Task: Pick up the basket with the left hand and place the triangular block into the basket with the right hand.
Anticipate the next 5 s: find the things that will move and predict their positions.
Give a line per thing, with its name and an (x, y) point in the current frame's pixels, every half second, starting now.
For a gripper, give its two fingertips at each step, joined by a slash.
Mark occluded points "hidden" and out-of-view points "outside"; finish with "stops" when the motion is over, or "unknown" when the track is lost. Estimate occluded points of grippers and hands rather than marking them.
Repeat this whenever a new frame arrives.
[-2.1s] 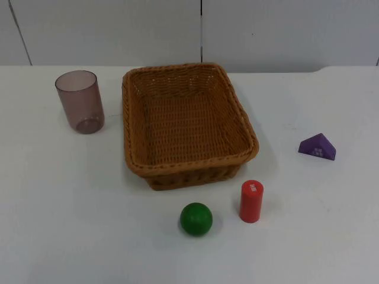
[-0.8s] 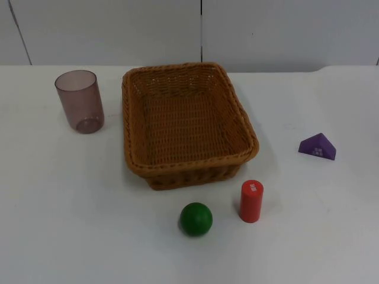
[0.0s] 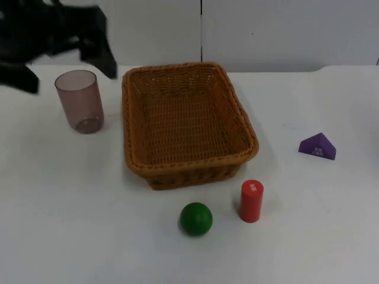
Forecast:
brown wicker basket: (187, 126) (187, 126) (187, 126) (187, 126) (187, 126) (193, 125) (193, 101) (193, 55) (171, 44) (148, 63) (155, 70)
robot's left gripper: (55, 98)/(117, 85) (100, 124)/(152, 106) (109, 132)/(156, 117) (114, 145)/(159, 130) (127, 145)/(167, 132) (145, 144)/(151, 142) (144, 96)/(151, 93) (137, 72)/(145, 69) (120, 26)/(128, 23) (83, 67)/(91, 63) (93, 79)/(101, 75)

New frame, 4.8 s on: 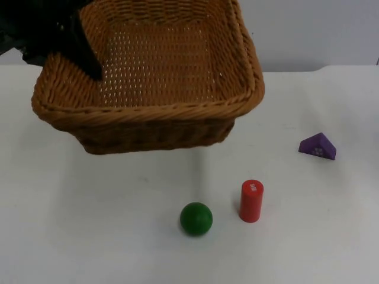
brown wicker basket: (152, 70) (159, 70) (174, 72) (189, 75) (189, 76) (189, 77) (189, 78) (188, 80) (187, 83) stops
purple triangular block: (318, 147) (318, 147) hidden hidden hidden hidden (367, 1) hidden (206, 22) (204, 47) (203, 65)
robot's left gripper: (92, 77)/(100, 73) (98, 83)/(107, 78) (124, 84)/(132, 80) (124, 84)/(132, 79) (124, 84)/(132, 80) (123, 86)/(132, 82) (123, 88)/(132, 84) (123, 89)/(131, 85) (122, 94)/(131, 90) stops
robot's right gripper: outside (356, 139)/outside (311, 149)/(331, 128) (308, 166)/(327, 142) (316, 157)/(323, 149) (328, 93)/(340, 87) outside outside (203, 19)/(219, 14) (197, 45)/(212, 38) (201, 55)/(215, 47)

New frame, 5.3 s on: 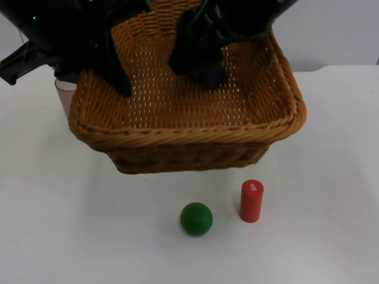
brown wicker basket: (186, 85) (185, 86) (184, 88) (184, 84) (189, 85) (219, 62) (218, 97) (212, 119) (211, 124) stops
purple triangular block: (204, 70) (204, 71) (204, 72) (203, 68) (204, 69) (229, 50) (228, 90) (222, 112) (220, 118) stops
robot's left gripper: (122, 95)/(130, 91) (120, 97)/(129, 93) (120, 97)/(128, 93) (121, 95)/(129, 91) (126, 96)/(134, 93) (166, 78)/(173, 74) (171, 116)/(177, 113) (168, 135)/(173, 132) (165, 140)/(172, 137) (142, 122)/(186, 104) (112, 13)/(171, 11)
robot's right gripper: (192, 59)/(223, 42) (186, 42)/(229, 18) outside outside outside stops

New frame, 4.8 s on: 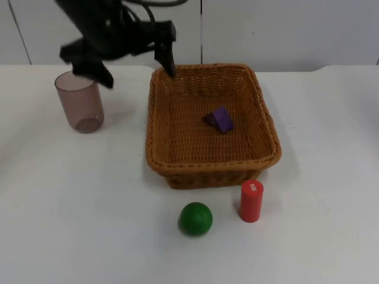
robot's left gripper: (120, 78)/(171, 70) outside outside outside outside outside outside outside outside outside outside

